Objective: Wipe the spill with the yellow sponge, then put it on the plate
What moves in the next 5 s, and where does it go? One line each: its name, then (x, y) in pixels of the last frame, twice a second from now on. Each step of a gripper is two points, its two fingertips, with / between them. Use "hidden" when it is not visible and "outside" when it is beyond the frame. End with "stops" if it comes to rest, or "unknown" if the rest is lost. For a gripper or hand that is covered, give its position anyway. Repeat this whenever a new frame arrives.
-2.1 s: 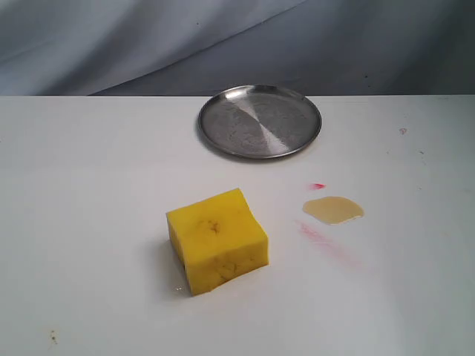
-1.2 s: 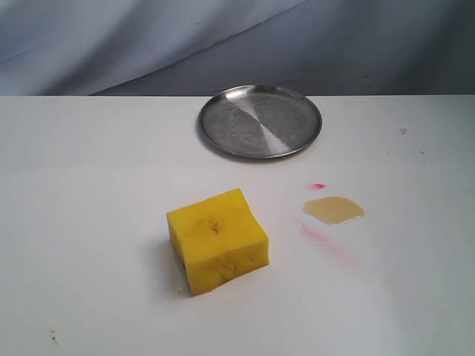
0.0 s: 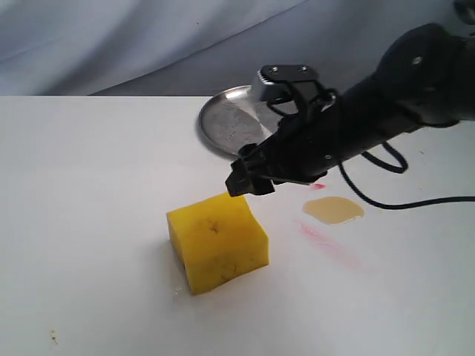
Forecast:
yellow sponge: (217, 240) (217, 240) (219, 242) (291, 188) (379, 197) (338, 204) (297, 211) (253, 237) (250, 243) (331, 221) (340, 232)
robot's right gripper: (230, 185)/(270, 174) (215, 221)/(252, 212) (229, 234)/(235, 233) (292, 173)/(299, 171) (380, 184)/(386, 183) (340, 200)/(345, 200) (300, 206)/(304, 206) (255, 230)/(260, 229) (236, 244)/(240, 242) (337, 212)/(342, 211) (354, 224)/(358, 223)

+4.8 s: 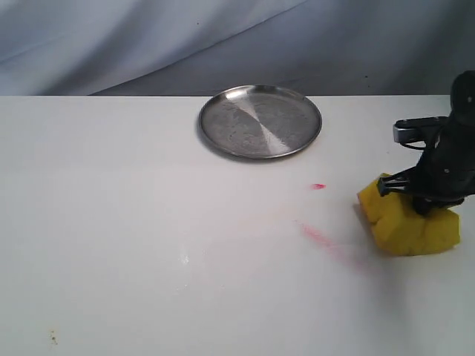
yellow sponge: (409, 215) (238, 258) (290, 221) (388, 215) (301, 247) (240, 248) (267, 197) (267, 150) (268, 104) (268, 84) (267, 104)
robot's right gripper: (420, 218)/(425, 218) (238, 239)/(242, 238) (289, 217)/(293, 216) (410, 207)/(414, 206) (324, 245)/(328, 243) (216, 233)/(220, 231) (339, 191)/(343, 190) (445, 119)/(449, 118) (334, 66)/(338, 67) (267, 84)/(270, 85) (258, 96)/(291, 102)

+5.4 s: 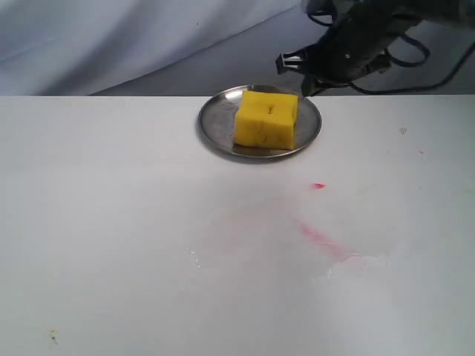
robot's right gripper: (303, 93)/(306, 93) (379, 145)/(379, 145) (452, 188)/(452, 188) outside outside outside stops

